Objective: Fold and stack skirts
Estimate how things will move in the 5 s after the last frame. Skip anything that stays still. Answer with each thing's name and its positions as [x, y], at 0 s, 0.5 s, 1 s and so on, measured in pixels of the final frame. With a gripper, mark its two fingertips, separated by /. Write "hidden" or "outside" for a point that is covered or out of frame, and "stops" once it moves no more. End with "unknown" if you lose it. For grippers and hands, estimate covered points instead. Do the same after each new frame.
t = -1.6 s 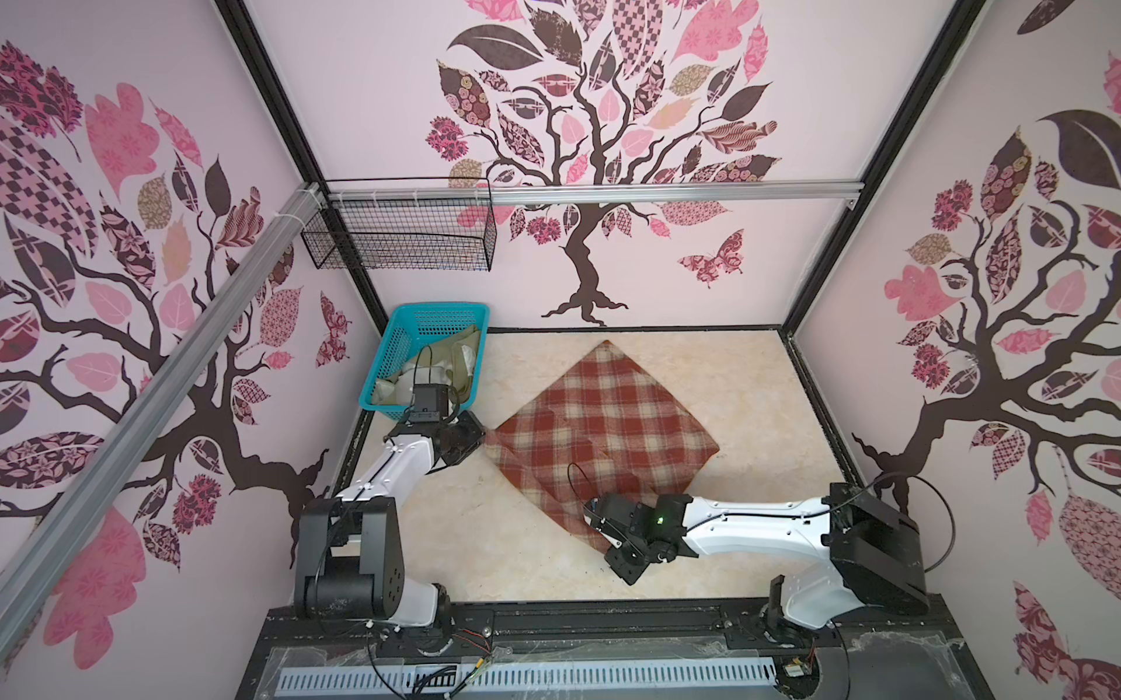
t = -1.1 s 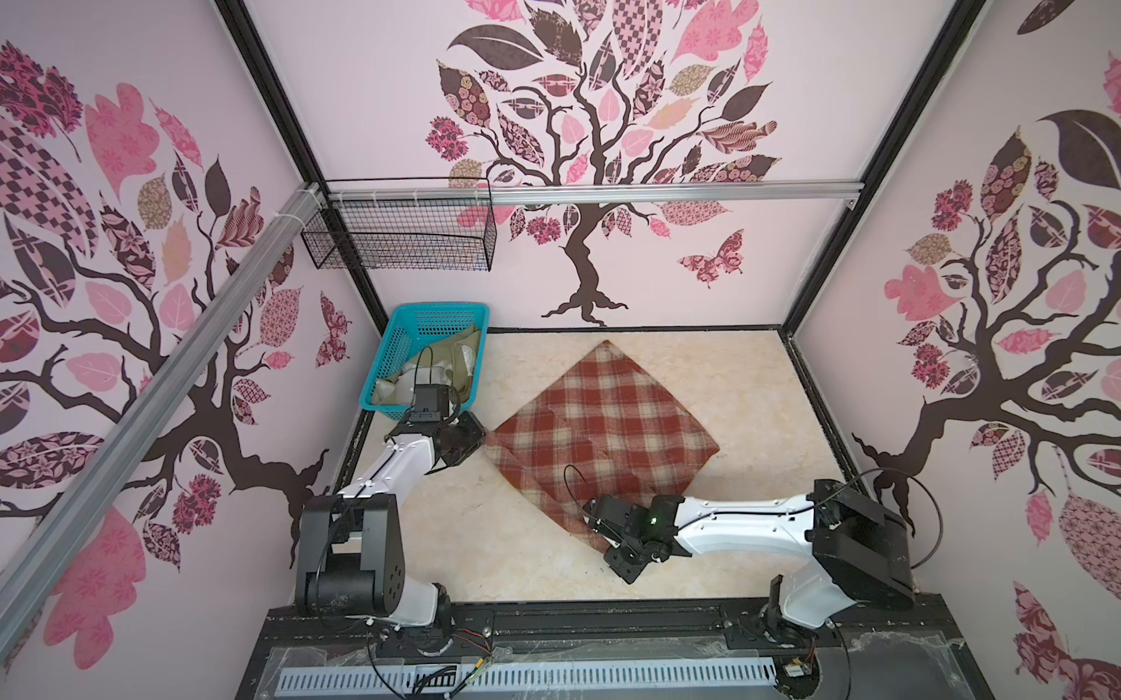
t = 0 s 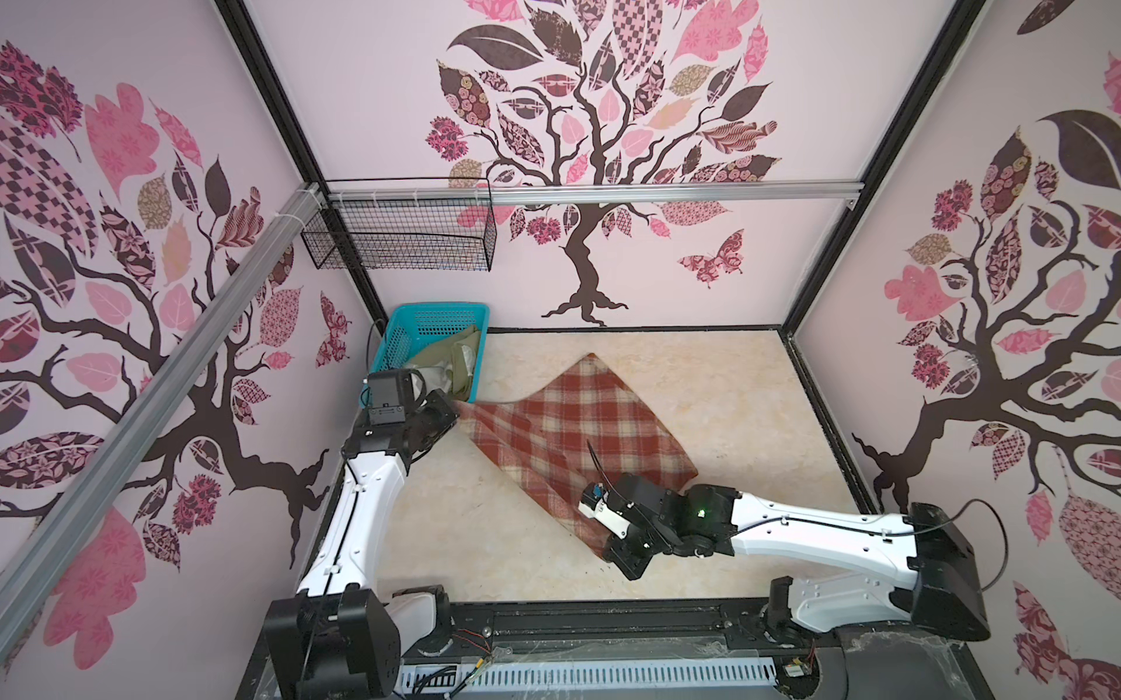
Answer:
red plaid skirt: [580, 448] [570, 452] [560, 455] [550, 459] [552, 453] [555, 453] [558, 451] [561, 448] [563, 444] [563, 437] [564, 430]
robot's left gripper: [454, 409]/[454, 409] [438, 418]/[438, 418] [459, 410]/[459, 410] [470, 397]/[470, 397] [483, 374]/[483, 374] [504, 370]/[504, 370] [511, 369]/[511, 369] [519, 364]/[519, 364] [523, 363]/[523, 363] [524, 358]/[524, 358] [473, 342]/[473, 342]
robot's right gripper: [602, 555]/[602, 554] [597, 560]/[597, 559] [597, 558]/[598, 557] [610, 533]/[610, 532] [622, 500]/[622, 500] [627, 493]/[628, 493] [633, 486]/[634, 486] [639, 482]/[639, 482] [640, 480]/[641, 480] [642, 477]/[643, 477] [621, 491]/[621, 491]

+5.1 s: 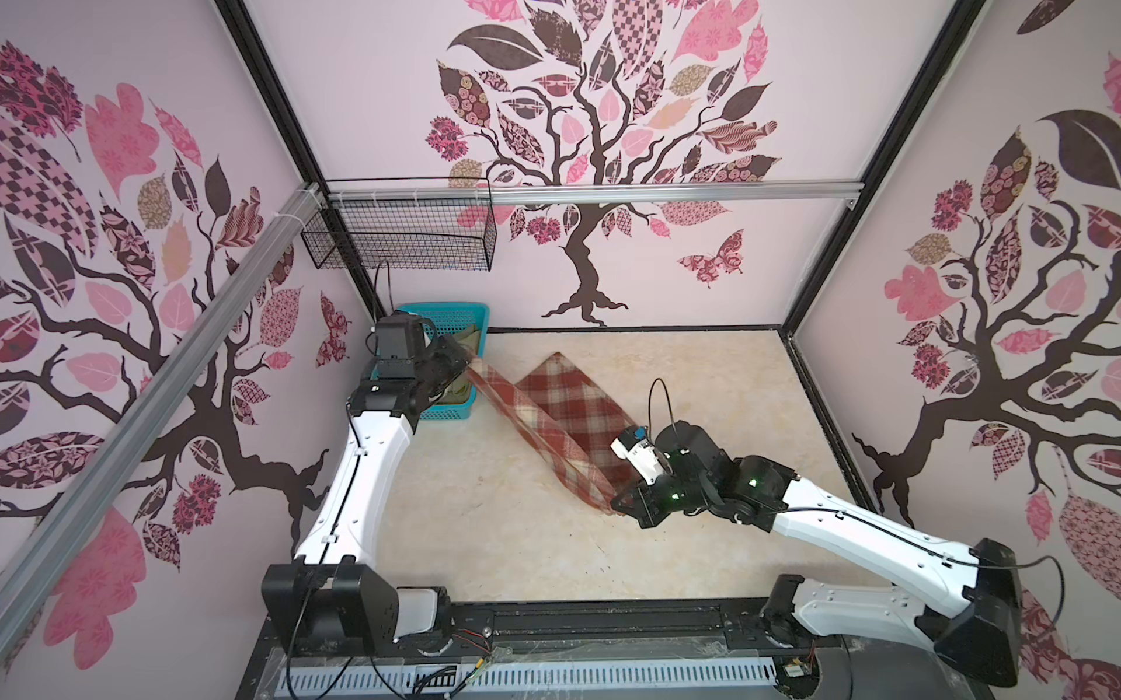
red plaid skirt: [564, 429] [554, 456] [546, 468] [548, 467] [550, 465] [552, 463] [552, 458] [553, 452] [560, 434] [558, 457] [548, 490]
robot's left gripper: [463, 352]/[463, 352] [446, 396]/[446, 396] [462, 397]/[462, 396] [490, 381]/[490, 381] [506, 383]/[506, 383] [511, 382]/[511, 382] [509, 383]/[509, 383] [511, 370]/[511, 370] [476, 359]/[477, 359] [448, 399]/[448, 399] [459, 409]/[459, 409]
robot's right gripper: [612, 503]/[613, 503] [604, 543]/[605, 542] [616, 527]/[616, 526] [623, 505]/[624, 505] [628, 500]/[629, 500] [632, 494]/[633, 494] [631, 482]/[632, 481] [635, 478]/[636, 478] [638, 481]/[638, 481] [631, 526]/[631, 525] [625, 542]/[626, 541]

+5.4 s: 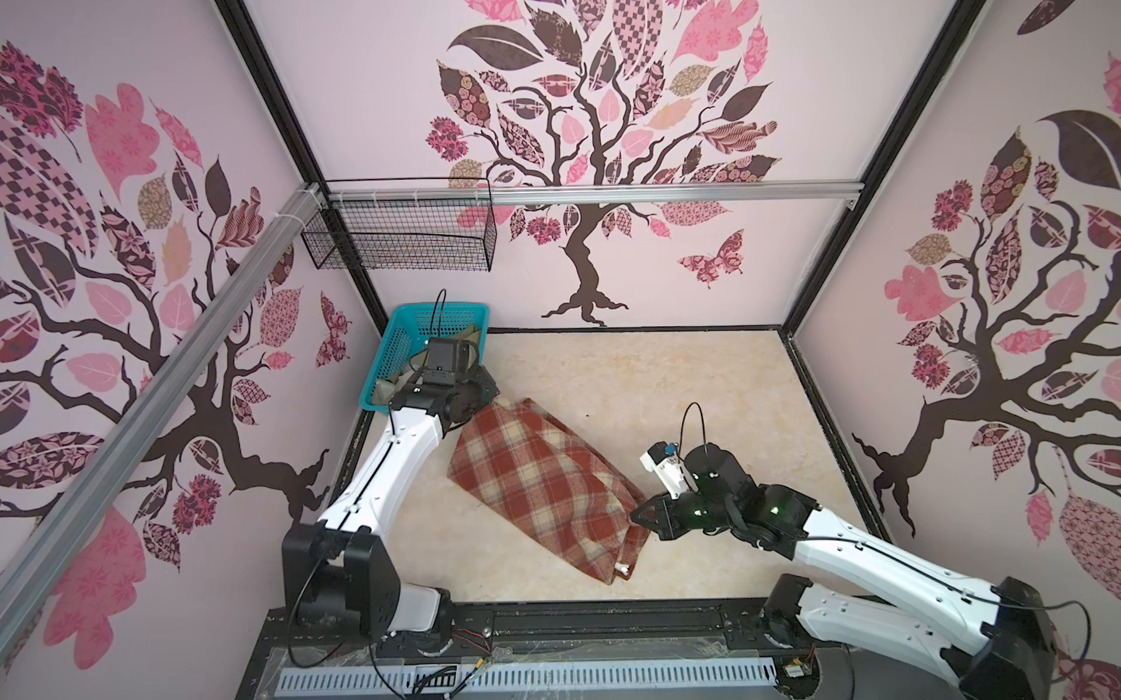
red plaid skirt: [546, 486] [549, 486] [550, 486] [550, 486] [550, 485] [552, 485] [556, 482] [559, 473] [560, 467] [560, 459] [559, 448]
robot's left gripper: [486, 389]/[486, 389] [502, 392]/[502, 392] [507, 397]/[507, 397] [509, 399]/[509, 399] [501, 395]/[513, 388] [493, 413]/[503, 407] [497, 453]/[505, 447] [493, 448]/[500, 441] [493, 448]/[498, 442] [480, 450]/[484, 443] [488, 454]/[494, 448]
robot's right gripper: [632, 516]/[632, 515] [633, 515]/[634, 515] [636, 514]/[636, 514] [638, 516]/[638, 515] [633, 510]/[652, 505] [626, 491]/[633, 489] [648, 499]/[649, 499] [648, 458]/[648, 458] [643, 484]/[643, 484] [657, 482]/[657, 482] [656, 447]/[657, 447]

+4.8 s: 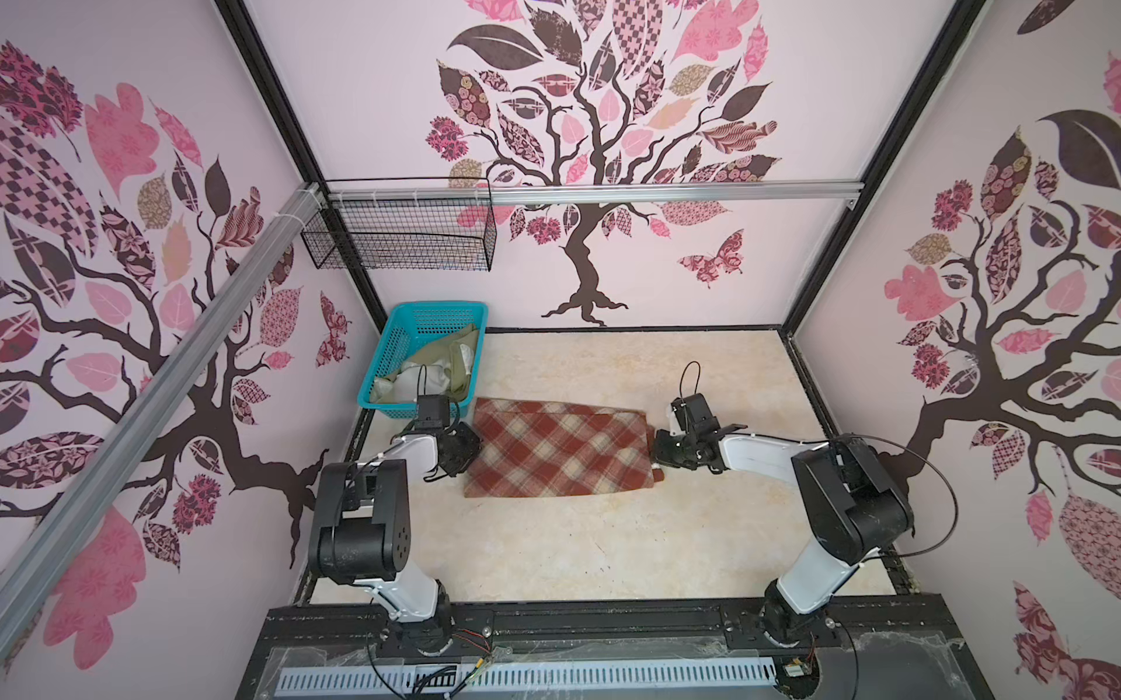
robot's left gripper: [478, 452]/[483, 446] [490, 455]/[495, 450] [482, 461]/[487, 455] [487, 455]/[494, 450] [549, 433]/[555, 430] [594, 438]/[600, 437] [610, 447]/[615, 446] [613, 453]/[619, 452] stops
robot's right gripper: [653, 450]/[653, 450] [643, 459]/[645, 459] [659, 475]/[659, 476] [658, 470]/[672, 474] [663, 438]/[681, 444] [654, 441]/[669, 448] [651, 445]/[665, 452] [644, 446]/[657, 451] [639, 445]/[651, 450] [637, 444]/[648, 449] [639, 447]/[640, 448]

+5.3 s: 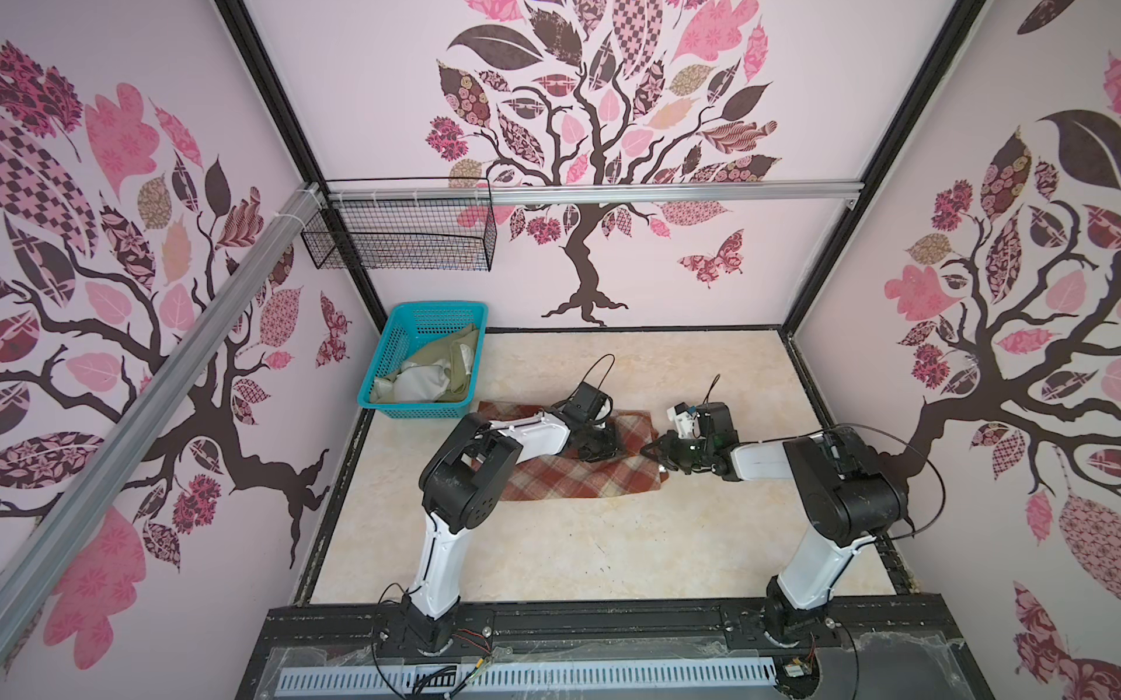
red plaid skirt: [564, 452] [583, 452] [602, 450] [619, 447] [632, 446] [640, 453] [645, 459] [645, 461] [649, 468] stops
robot's left gripper: [619, 451]/[624, 450] [571, 428]/[575, 426] [542, 453]/[546, 451] [563, 469]/[567, 467] [584, 469]/[588, 467] [614, 474]/[618, 473] [612, 474]/[616, 472] [587, 469]/[592, 467] [606, 487]/[611, 486] stops
robot's right gripper: [641, 449]/[643, 450] [658, 438]/[661, 439] [681, 428]/[684, 429] [688, 429]/[692, 429] [680, 423]/[683, 423] [664, 426]/[667, 426] [660, 439]/[664, 438] [662, 444]/[666, 443] [661, 449]/[664, 449] [662, 446]/[666, 445] [648, 449]/[652, 448]

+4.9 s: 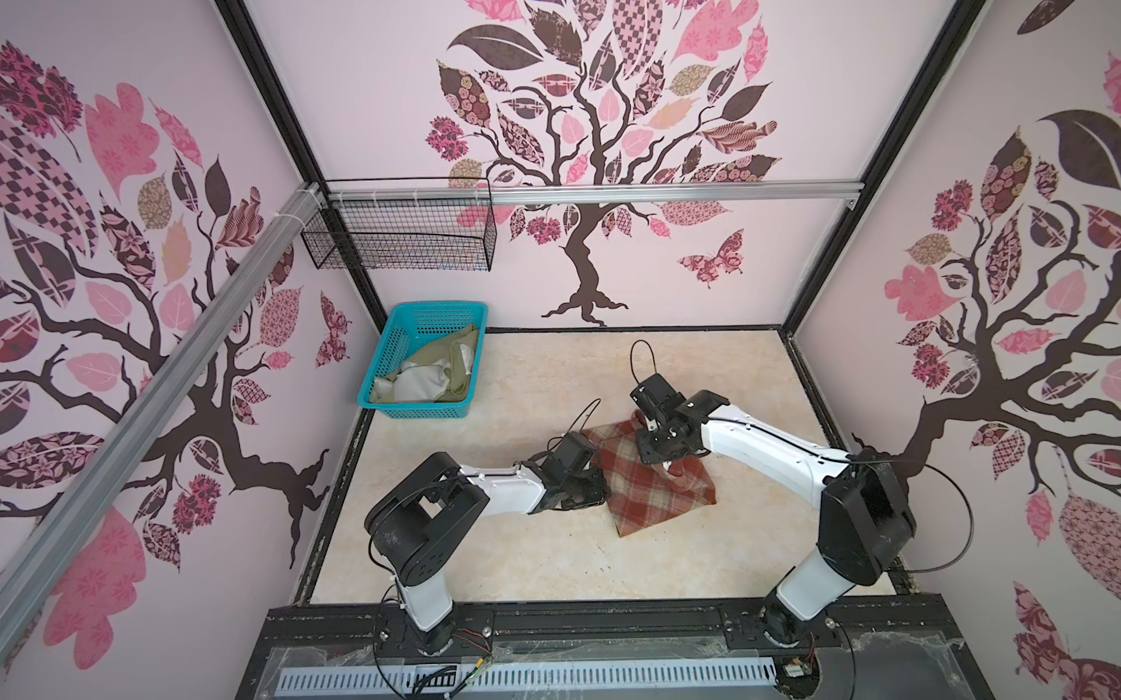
robot's left gripper: [605, 495]/[610, 494] [605, 496]/[609, 495] [605, 496]/[610, 495] [603, 497]/[608, 496] [594, 490]/[598, 489] [591, 463]/[607, 460] [594, 454]/[608, 450] [580, 464]/[592, 460] [586, 473]/[595, 470] [592, 480]/[599, 477] [592, 483]/[599, 480]
robot's right gripper: [650, 449]/[653, 448] [643, 459]/[647, 458] [639, 465]/[642, 465] [619, 469]/[637, 467] [607, 458]/[628, 457] [637, 489]/[660, 486] [631, 473]/[656, 468] [616, 479]/[643, 470] [620, 474]/[633, 469] [623, 472]/[626, 471] [616, 467]/[619, 466]

